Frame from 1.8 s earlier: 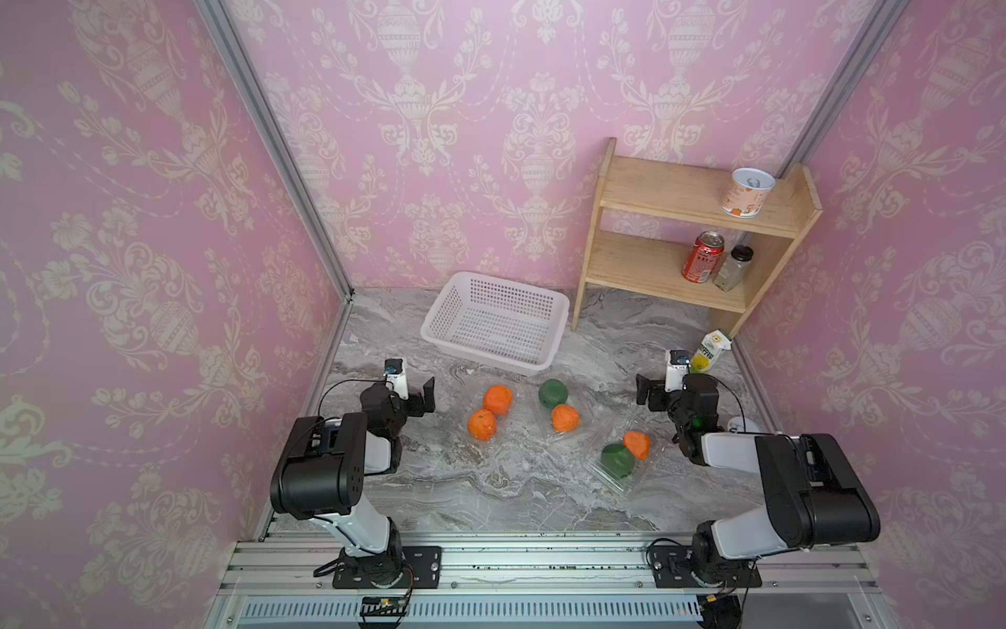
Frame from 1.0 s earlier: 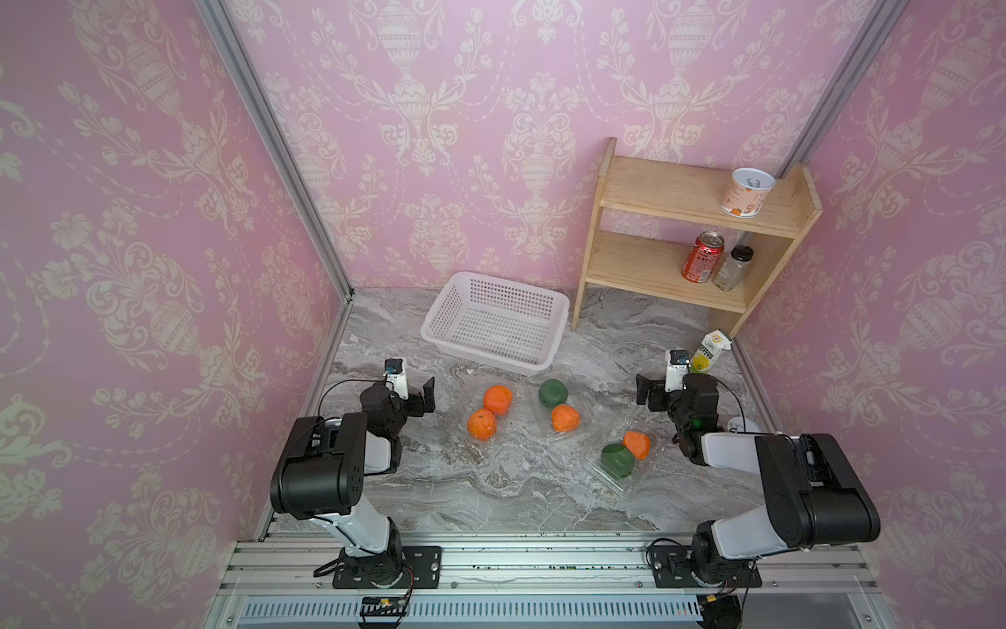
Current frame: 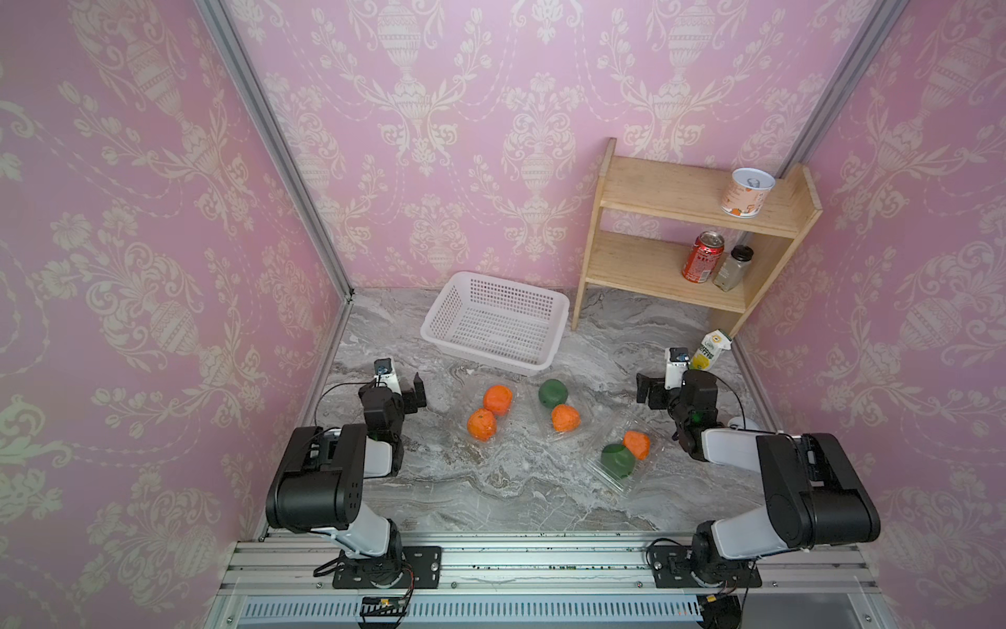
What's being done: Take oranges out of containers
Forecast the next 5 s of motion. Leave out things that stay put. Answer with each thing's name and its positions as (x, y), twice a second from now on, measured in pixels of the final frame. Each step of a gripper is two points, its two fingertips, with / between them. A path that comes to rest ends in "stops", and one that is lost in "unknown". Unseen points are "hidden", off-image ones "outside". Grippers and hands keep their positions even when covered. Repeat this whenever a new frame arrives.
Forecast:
robot's left gripper: (379, 380)/(417, 375) (386, 363)/(428, 360) (451, 355)/(492, 369) (480, 372)/(518, 392) (535, 406)/(564, 439) (558, 399)/(589, 429) (575, 394)/(596, 414) (594, 398)/(610, 412) (594, 404)/(613, 420) (552, 393)/(567, 401) (560, 405)/(571, 410)
robot's right gripper: (638, 374)/(675, 374) (638, 362)/(675, 363) (638, 377)/(676, 377) (641, 408)/(678, 414) (639, 423)/(672, 434) (637, 436)/(667, 449) stops

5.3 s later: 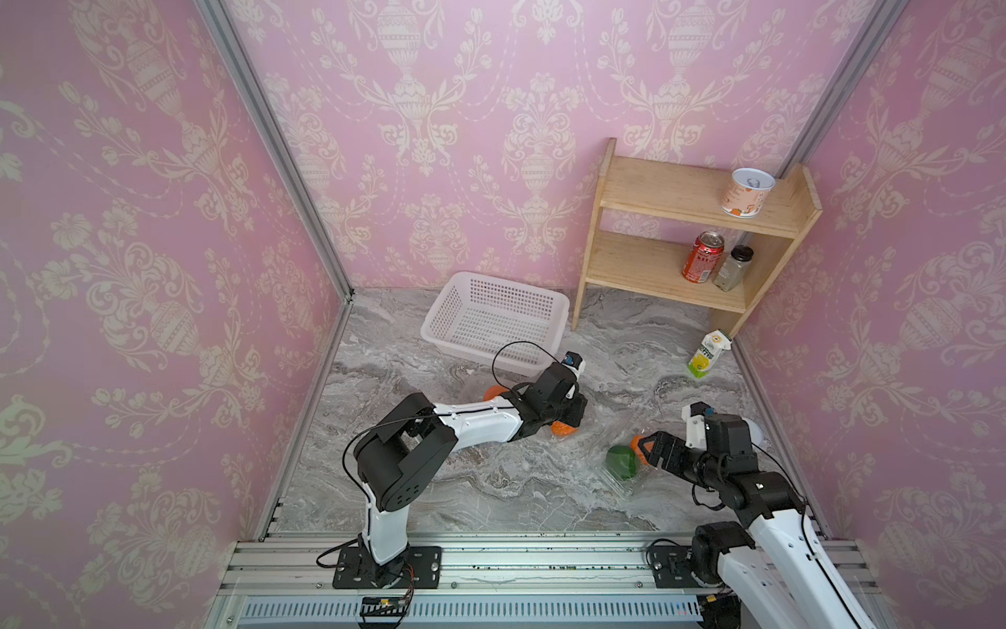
clear clamshell with orange and green fruit: (630, 456) (630, 456) (630, 456) (624, 455) (609, 456) (606, 456) (605, 456) (596, 453) (575, 447) (558, 443) (560, 443)
clear clamshell with orange and green fruit: (558, 410) (576, 401) (594, 389) (592, 386) (585, 383) stops
robot's left gripper: (576, 400)/(586, 403) (597, 394)/(606, 397) (619, 376)/(627, 379) (566, 376)/(587, 387) (529, 405)/(552, 416) (534, 414)/(558, 426) (549, 412)/(569, 421) (567, 409)/(579, 414) (560, 409)/(574, 415) (535, 408)/(557, 417) (533, 413)/(543, 417)
robot's right gripper: (639, 443)/(669, 456) (639, 443)/(669, 456) (639, 443)/(668, 456) (633, 445)/(658, 456) (611, 440)/(635, 446) (617, 436)/(643, 444) (615, 459)/(636, 467) (604, 456)/(619, 462) (581, 448)/(597, 453) (562, 433)/(586, 438) (598, 440)/(619, 446)

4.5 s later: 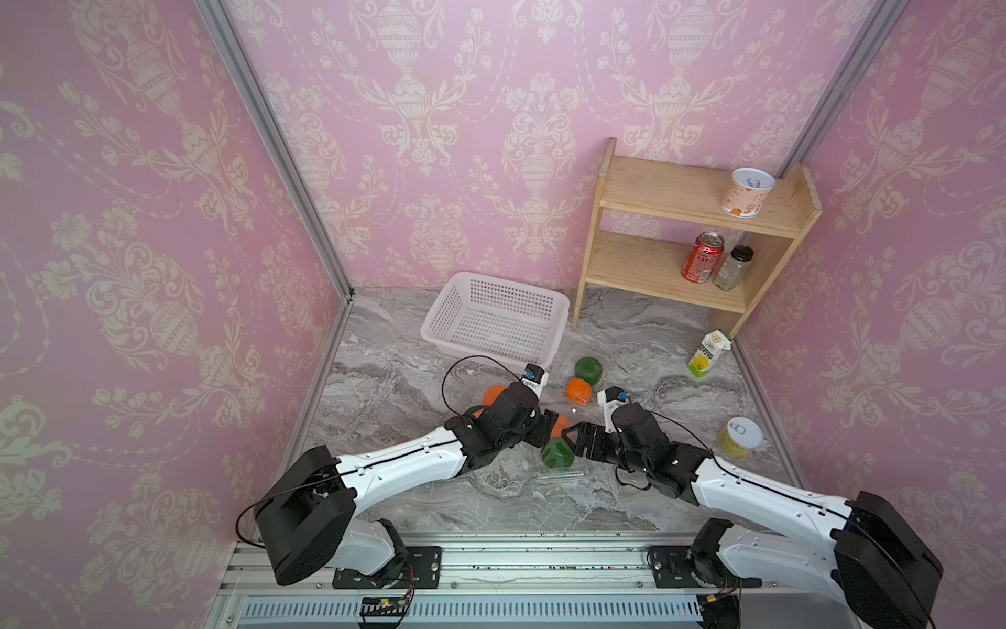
robot's right gripper: (562, 433)/(586, 438) (598, 440)/(619, 446) (595, 462)/(615, 466) (592, 462)/(611, 466) (601, 459)/(612, 464) (605, 453)/(614, 458) (597, 470)/(609, 475) (589, 461)/(600, 465) (584, 460)/(596, 463) (582, 457)/(593, 460) (578, 456)/(588, 459)

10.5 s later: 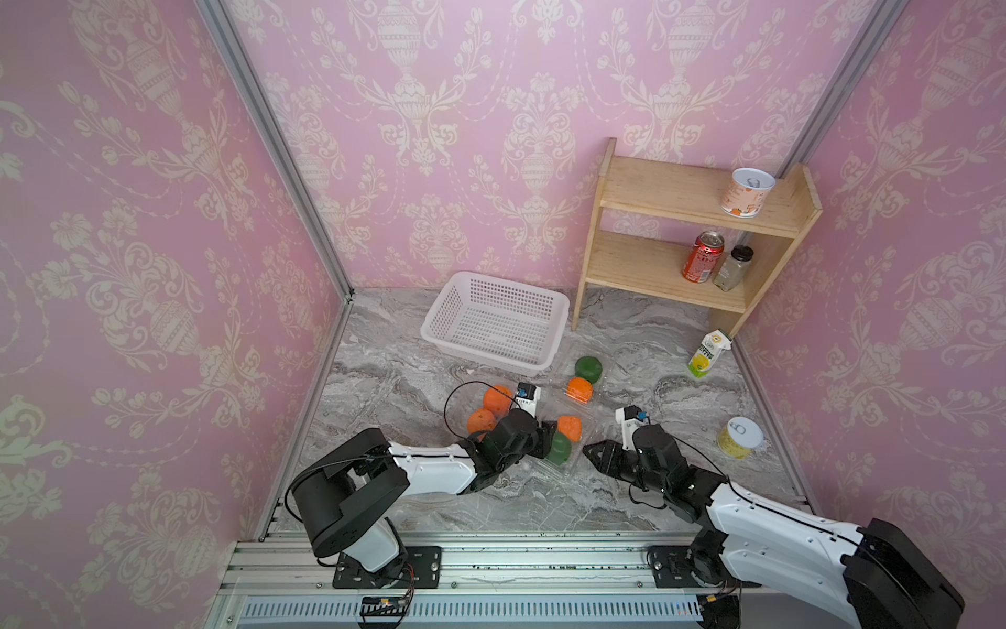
robot's right gripper: (583, 449)/(590, 452) (570, 439)/(578, 441) (574, 429)/(590, 435) (594, 435)/(600, 439) stops

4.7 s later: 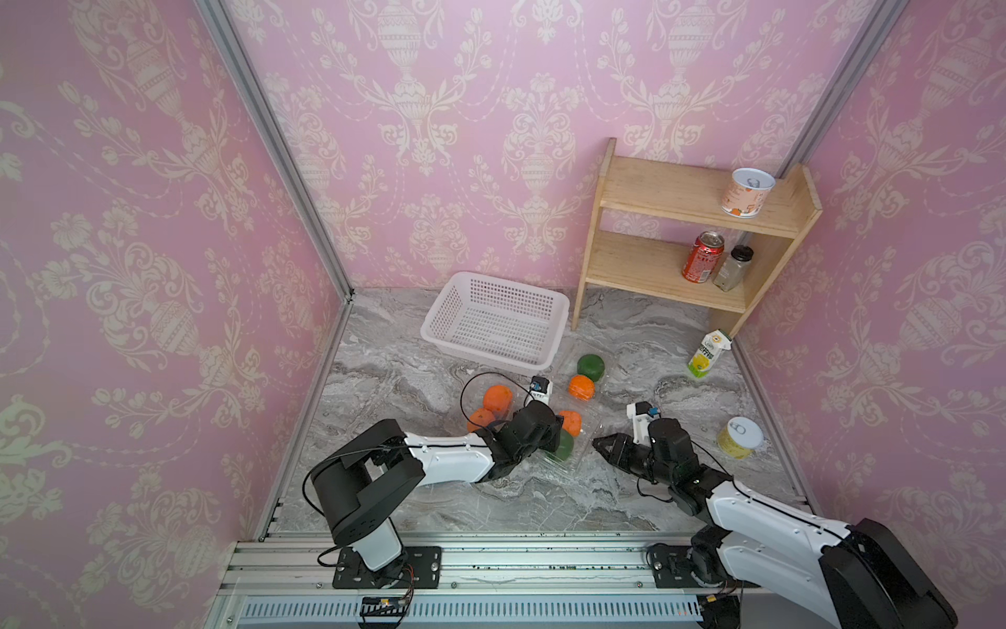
clear clamshell with orange and green fruit: (564, 437) (565, 435) (567, 433) (570, 433) (574, 435) (578, 437) (582, 439) (583, 440) (586, 443) (593, 448) (601, 454)
robot's left gripper: (544, 416)/(563, 421) (547, 415)/(565, 420) (550, 414)/(568, 419) (553, 414)/(570, 419) (557, 413)/(573, 418) (560, 414)/(577, 419) (567, 414)/(583, 419) (568, 415)/(584, 420) (568, 416)/(584, 421) (569, 415)/(584, 420) (572, 429)/(587, 435)
robot's right gripper: (592, 441)/(598, 445) (593, 439)/(599, 443) (595, 438)/(602, 442) (596, 437)/(603, 440) (594, 434)/(601, 437) (594, 433)/(605, 437) (602, 438)/(612, 442) stops

